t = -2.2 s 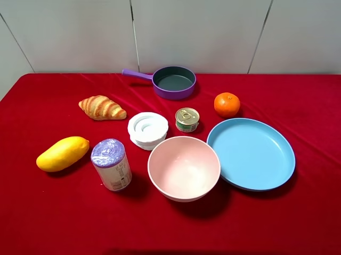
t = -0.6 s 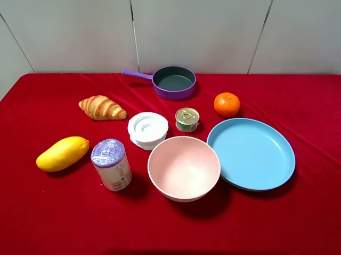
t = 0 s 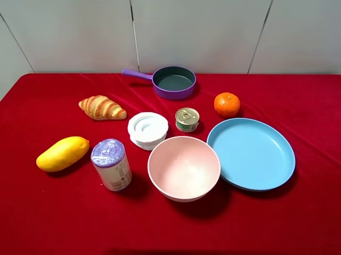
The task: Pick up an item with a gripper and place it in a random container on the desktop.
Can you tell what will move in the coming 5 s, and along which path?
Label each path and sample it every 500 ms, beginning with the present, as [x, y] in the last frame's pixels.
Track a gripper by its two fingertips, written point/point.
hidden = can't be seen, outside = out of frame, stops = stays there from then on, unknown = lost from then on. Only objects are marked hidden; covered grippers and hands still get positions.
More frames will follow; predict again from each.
black robot gripper: outside outside outside outside outside [314, 98]/[314, 86] [261, 86]/[260, 76] [219, 78]/[220, 67] [188, 81]/[194, 68] [159, 94]/[172, 78] [131, 116]/[151, 95]

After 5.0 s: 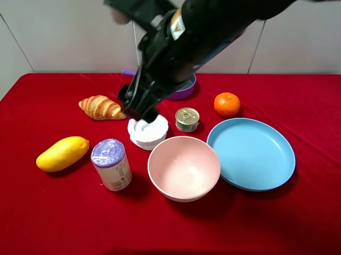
purple bag roll with paper label: [111, 165] [111, 165] [111, 165] [111, 165] [111, 165] [111, 165] [111, 165] [111, 165] [111, 165] [110, 163] [107, 150]
black robot gripper: [131, 116]/[151, 95] [105, 139]/[129, 113] [94, 152]/[119, 125] [89, 162]/[115, 134] [91, 170]/[115, 141] [98, 179]/[118, 149] [100, 182]/[119, 150] [102, 181]/[119, 152] [106, 175]/[117, 156] [104, 173]/[116, 153] [99, 158]/[112, 140]

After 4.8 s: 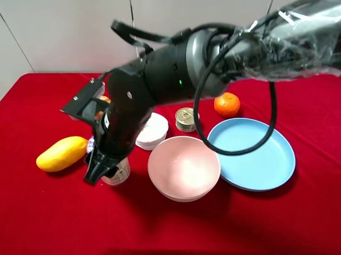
purple bag roll with paper label: [109, 159] [104, 130] [123, 95] [143, 64] [167, 55] [171, 58] [175, 61] [176, 64] [175, 70] stops
black robot gripper: [102, 168]/[113, 149] [95, 137]/[108, 120] [114, 101]/[127, 87] [135, 70]/[148, 58] [159, 62]/[172, 51] [163, 64]/[176, 54] [167, 66]/[180, 57] [169, 70]/[182, 61] [167, 75]/[180, 66] stops

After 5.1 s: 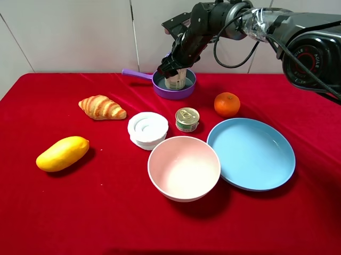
black robot gripper: [167, 76]/[180, 66] [165, 76]/[182, 65] [163, 77]/[184, 64] [164, 73]/[187, 58] [170, 59]/[193, 44] [198, 55]/[221, 33] [233, 80]/[250, 61] [271, 126]/[281, 110] [309, 172]/[311, 159] [329, 203]/[327, 187] outside

